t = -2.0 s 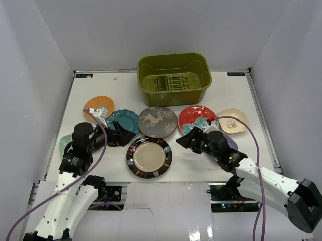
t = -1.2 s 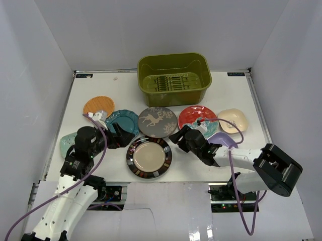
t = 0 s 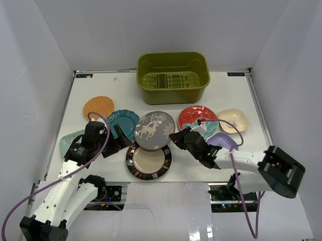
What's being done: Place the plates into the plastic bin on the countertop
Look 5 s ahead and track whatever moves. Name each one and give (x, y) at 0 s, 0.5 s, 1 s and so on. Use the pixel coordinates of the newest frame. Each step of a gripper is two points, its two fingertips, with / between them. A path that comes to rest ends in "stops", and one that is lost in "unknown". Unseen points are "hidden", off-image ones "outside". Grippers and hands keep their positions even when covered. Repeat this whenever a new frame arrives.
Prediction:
grey reindeer plate: (155, 131) (151, 105) (162, 59) (167, 77) (166, 83) stops
beige plate with dark striped rim: (149, 158) (149, 158) (149, 158) (149, 158) (149, 158) (154, 155) (154, 154) (157, 153) (160, 147) (161, 110) (170, 70)
robot's left gripper: (118, 150)/(132, 143) (119, 161)/(132, 151) (121, 162)/(134, 153) (123, 163)/(135, 153) (127, 160)/(135, 154) (135, 155)/(135, 155) (135, 154)/(135, 154) (138, 152)/(138, 152) (140, 149)/(141, 148) (121, 125)/(134, 121) (116, 144)/(128, 135)
robot's right gripper: (170, 135)/(170, 135) (172, 105)/(172, 105) (180, 59)/(180, 59) (181, 75)/(181, 75) (176, 75)/(186, 79) (177, 90)/(186, 94) (177, 134)/(185, 135) (175, 148)/(183, 149) (176, 143)/(176, 143) (176, 101)/(176, 101) (186, 65)/(186, 65)

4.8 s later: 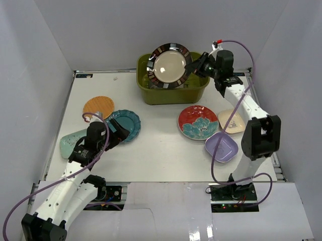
beige plate with dark striped rim: (170, 66) (170, 78) (172, 80) stops
teal scalloped plate: (122, 126) (122, 126) (122, 126) (122, 126) (122, 126) (122, 126) (124, 126) (135, 119) (157, 77) (170, 65) (169, 78)
robot's left gripper: (116, 140)/(129, 132) (115, 146)/(126, 135) (116, 138)/(127, 129) (110, 131)/(125, 126) (106, 127)/(122, 124) (106, 127)/(122, 125) (108, 126)/(124, 125) (108, 126)/(123, 124) (116, 128)/(130, 126) (140, 141)/(151, 136) (161, 138)/(172, 134)
robot's right gripper: (185, 67)/(185, 67) (183, 77)/(183, 77) (177, 75)/(187, 81) (180, 69)/(193, 72) (168, 86)/(177, 87) (140, 132)/(148, 134) (134, 127)/(135, 128) (153, 130)/(153, 130) (179, 61)/(179, 61) (183, 68)/(183, 68) (181, 74)/(184, 75)

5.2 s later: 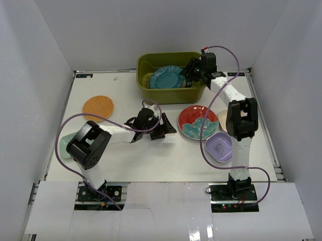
red plate with teal flower: (198, 123) (198, 123) (198, 123) (177, 133) (162, 132) (165, 125) (168, 78) (171, 73) (173, 79) stops
robot's left gripper: (165, 136)/(176, 131) (175, 129)/(184, 125) (181, 124)/(182, 124) (157, 134)/(157, 134) (145, 133)/(145, 133) (142, 130)/(151, 126) (120, 118)/(134, 118) (118, 129)/(132, 129) (117, 129)/(132, 129) (111, 124)/(127, 123) (97, 112)/(111, 112)
robot's right gripper: (180, 73)/(185, 76) (181, 73)/(193, 77) (182, 80)/(193, 83) (181, 110)/(191, 112) (179, 129)/(188, 130) (179, 123)/(179, 123) (183, 70)/(183, 70) (186, 75)/(186, 75) (181, 74)/(192, 80) (170, 71)/(185, 72) (114, 133)/(122, 131)

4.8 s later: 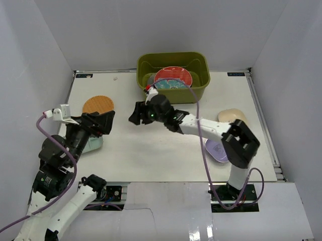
mint green rectangular plate: (81, 143) (81, 143) (88, 146) (116, 125) (151, 88) (167, 78) (172, 76) (172, 79) stops
robot's left gripper: (99, 111)/(114, 110) (101, 116)/(114, 116) (103, 118)/(116, 118) (102, 117)/(116, 117) (105, 115)/(120, 113) (120, 116)/(134, 112) (112, 121)/(125, 112) (91, 126)/(100, 113) (91, 127)/(96, 114) (92, 122)/(94, 118) (92, 114)/(93, 113)
robot's right gripper: (129, 119)/(138, 117) (100, 140)/(109, 139) (101, 140)/(102, 140) (131, 141)/(131, 141) (177, 79)/(177, 79) (188, 69)/(188, 69) (188, 76)/(189, 76) (182, 76)/(191, 81) (179, 67)/(190, 71) (158, 88)/(167, 89) (139, 105)/(148, 103)

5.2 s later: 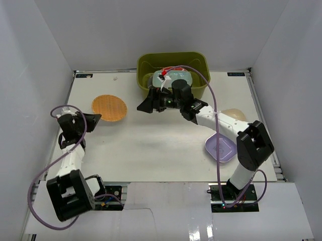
orange woven plate: (109, 108) (135, 113) (158, 94) (178, 68) (173, 75) stops
purple square plate: (221, 147) (221, 147) (221, 147) (221, 147) (221, 147) (221, 147) (221, 147) (220, 147) (206, 144) (186, 69) (180, 74)
cream square plate: (233, 121) (233, 121) (233, 121) (233, 121) (233, 121) (233, 121) (233, 121) (233, 121) (232, 121) (228, 113) (230, 91)
robot's left gripper: (100, 116)/(100, 115) (120, 119)/(121, 119) (133, 120)/(138, 116) (163, 132)/(172, 129) (180, 140)/(190, 138) (193, 142)/(203, 142) (203, 141)/(212, 143) (208, 144)/(208, 144) (192, 140)/(192, 140) (171, 70)/(171, 70) (166, 80)/(166, 80)
robot's right gripper: (137, 108)/(146, 106) (141, 111)/(151, 110) (172, 86)/(173, 86) (189, 66)/(190, 66) (180, 72)/(190, 77) (217, 75)/(223, 77) (246, 118)/(254, 128) (242, 126)/(249, 135) (240, 129)/(241, 131) (239, 121)/(239, 121) (242, 98)/(242, 98)

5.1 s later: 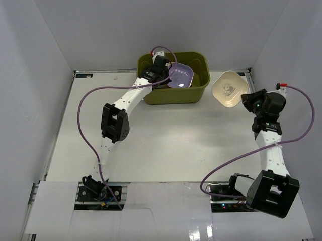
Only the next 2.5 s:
cream square plate: (230, 89) (192, 64) (173, 65) (173, 71) stops
robot's left gripper: (165, 80)/(165, 80) (152, 76)/(167, 73) (132, 64)/(149, 60) (126, 91)/(142, 88) (126, 95)/(142, 93) (115, 108)/(129, 110)
robot's right gripper: (242, 95)/(242, 95) (207, 64)/(207, 64) (187, 63)/(187, 63) (186, 70)/(190, 71) (181, 59)/(195, 63) (205, 101)/(218, 98)

